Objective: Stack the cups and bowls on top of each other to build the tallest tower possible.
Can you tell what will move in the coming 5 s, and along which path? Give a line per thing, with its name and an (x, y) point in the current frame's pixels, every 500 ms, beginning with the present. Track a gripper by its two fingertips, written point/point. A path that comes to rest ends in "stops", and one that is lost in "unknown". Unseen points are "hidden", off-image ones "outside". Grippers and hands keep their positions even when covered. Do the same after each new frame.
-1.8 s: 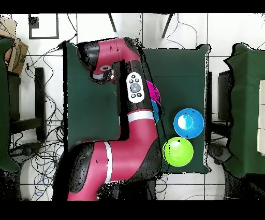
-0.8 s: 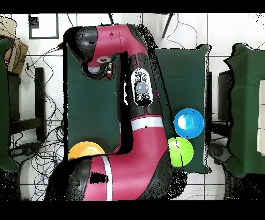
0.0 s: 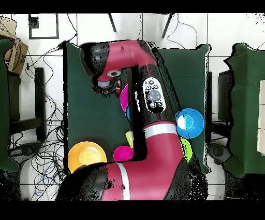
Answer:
gripper: (109, 96)/(118, 96) (120, 104)/(129, 105) (120, 109)/(129, 109) (118, 109)/(126, 109) (121, 107)/(130, 107) (126, 101)/(135, 101) (128, 97)/(136, 97) (129, 88)/(137, 88) (128, 87)/(137, 87) (129, 86)/(138, 87) (132, 91)/(141, 92)

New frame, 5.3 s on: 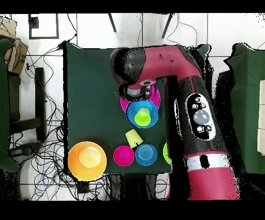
blue bowl: (142, 113) (141, 113) (141, 113) (141, 113) (141, 113) (142, 113) (142, 113) (144, 113) (144, 113) (145, 111) (147, 104)
gripper: (136, 99)/(145, 100) (149, 112)/(158, 113) (143, 115)/(153, 116) (133, 118)/(142, 117) (135, 119)/(143, 118) (135, 122)/(143, 121) (136, 122)/(145, 122) (137, 122)/(145, 122) (137, 120)/(145, 120) (136, 110)/(144, 110) (136, 105)/(145, 105)

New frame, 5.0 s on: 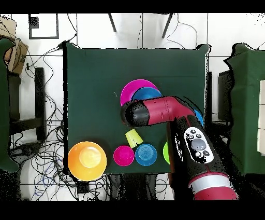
gripper: (136, 105)/(145, 105) (137, 103)/(145, 103) (137, 103)/(145, 103) (142, 104)/(150, 105) (145, 110)/(155, 112) (145, 106)/(155, 108) (139, 110)/(146, 111) (138, 113)/(138, 113) (122, 113)/(122, 113) (105, 116)/(105, 116) (97, 115)/(97, 115)

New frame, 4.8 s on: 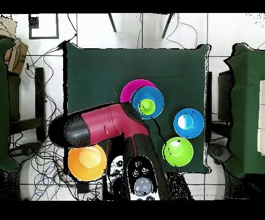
gripper: (103, 117)/(103, 117) (96, 115)/(96, 115) (97, 116)/(97, 116) (99, 112)/(99, 112) (101, 112)/(101, 112) (103, 112)/(103, 112) (107, 113)/(107, 113) (103, 111)/(112, 110) (109, 113)/(118, 112) (117, 121)/(125, 119) (120, 128)/(128, 126)

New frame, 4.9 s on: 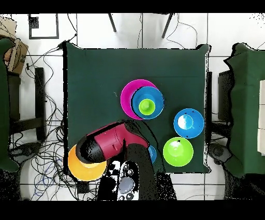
gripper: (120, 128)/(128, 126) (123, 132)/(131, 130) (122, 135)/(130, 133) (121, 141)/(128, 139) (122, 142)/(129, 139) (119, 143)/(126, 141) (118, 146)/(125, 144) (118, 147)/(125, 145) (116, 147)/(123, 145) (113, 147)/(120, 145) (114, 148)/(121, 146)

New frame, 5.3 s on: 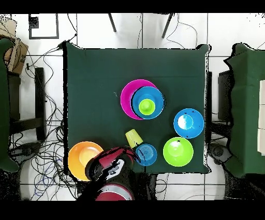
yellow cup: (134, 139) (133, 139) (133, 139) (134, 139) (134, 138) (133, 139) (135, 138) (142, 129) (147, 121) stops
gripper: (116, 150)/(123, 148) (119, 151)/(126, 150) (118, 151)/(125, 149) (121, 151)/(128, 149) (125, 150)/(129, 149) (125, 145)/(125, 145) (124, 142)/(125, 142) (121, 143)/(128, 141) (120, 141)/(127, 139) (120, 142)/(128, 141) (120, 145)/(128, 144)

